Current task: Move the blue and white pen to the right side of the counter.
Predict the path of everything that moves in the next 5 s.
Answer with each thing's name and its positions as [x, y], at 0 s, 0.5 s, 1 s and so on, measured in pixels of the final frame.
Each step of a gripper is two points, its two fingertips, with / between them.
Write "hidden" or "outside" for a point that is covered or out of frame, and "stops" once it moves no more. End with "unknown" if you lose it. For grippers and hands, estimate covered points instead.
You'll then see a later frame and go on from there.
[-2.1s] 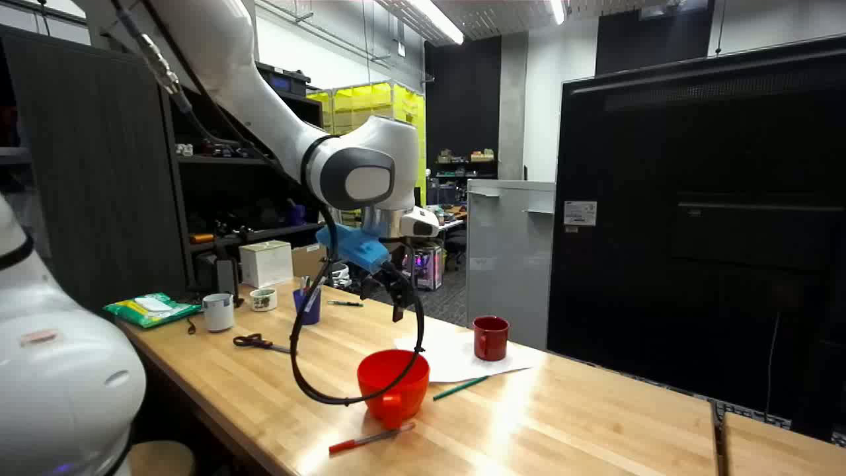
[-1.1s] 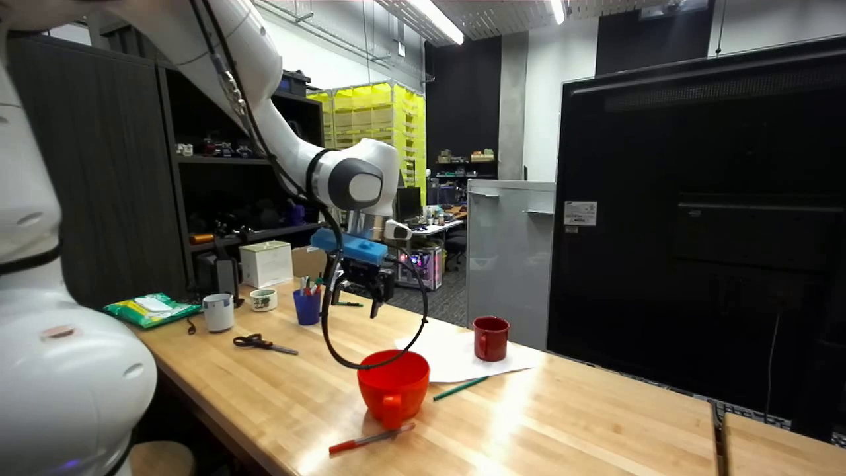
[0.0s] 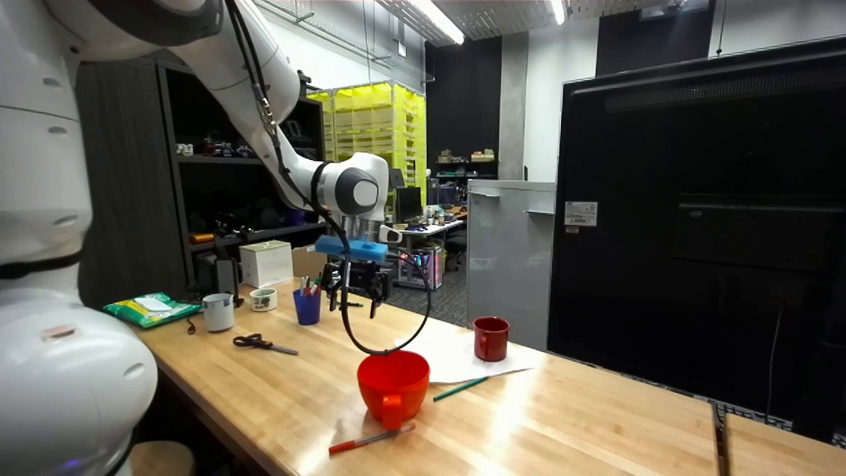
gripper: [371, 319]/[335, 312] [384, 321]/[347, 322] [396, 321]/[360, 325] [403, 327]/[367, 332] [410, 336]/[377, 340] [410, 346]/[377, 348] [409, 357]/[376, 357] [401, 363]/[383, 363] [394, 364]/[389, 364] [396, 363]/[385, 363] [404, 360]/[376, 360]

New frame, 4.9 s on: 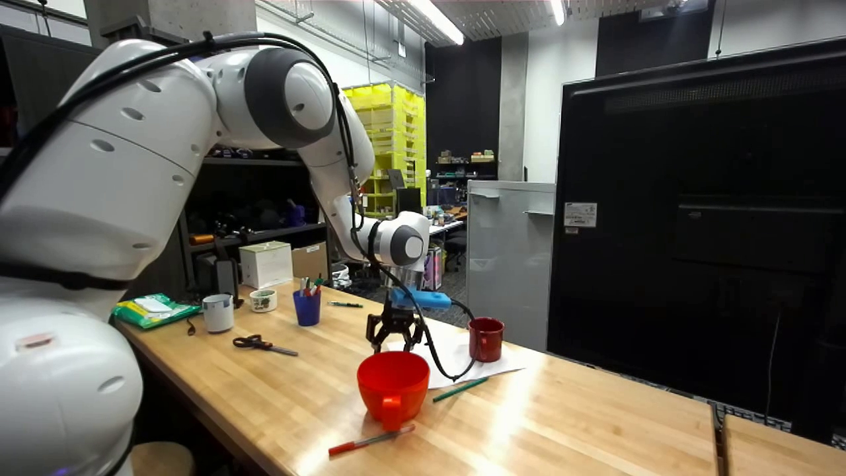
gripper: [403, 360]/[378, 360] [403, 362]/[370, 361] [398, 363]/[373, 362] [381, 364]/[375, 364] [383, 362]/[369, 363] [392, 362]/[360, 365] [390, 366]/[354, 372] [381, 369]/[347, 375] [371, 372]/[358, 374] [368, 367]/[364, 368] [382, 334]/[377, 335]

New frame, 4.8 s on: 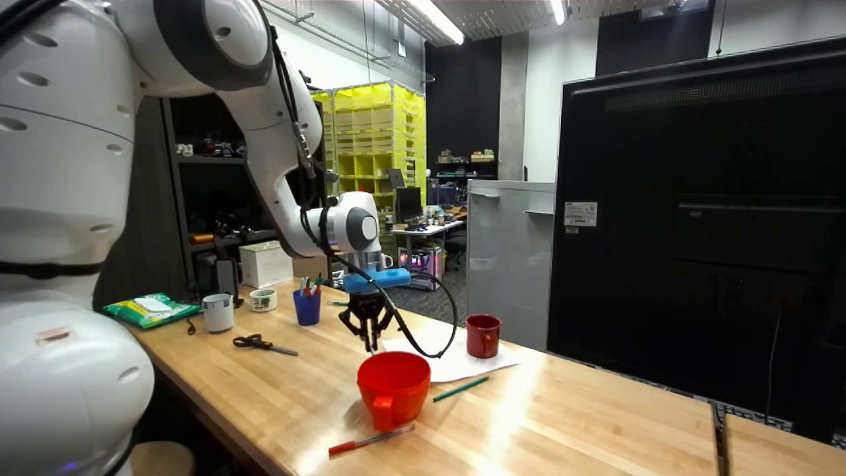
blue and white pen: [374, 354] [404, 297] [456, 278] [499, 329] [512, 397] [519, 443] [527, 466] stops
gripper: [374, 351]/[369, 352] [403, 302]/[398, 303] [461, 269]/[455, 270] [509, 319]/[502, 319] [526, 394]/[520, 392] [526, 453]/[520, 449] [540, 472]/[535, 466] [545, 475]/[534, 464] [568, 429]/[532, 407] [512, 308]/[472, 306] [417, 268]/[383, 266]

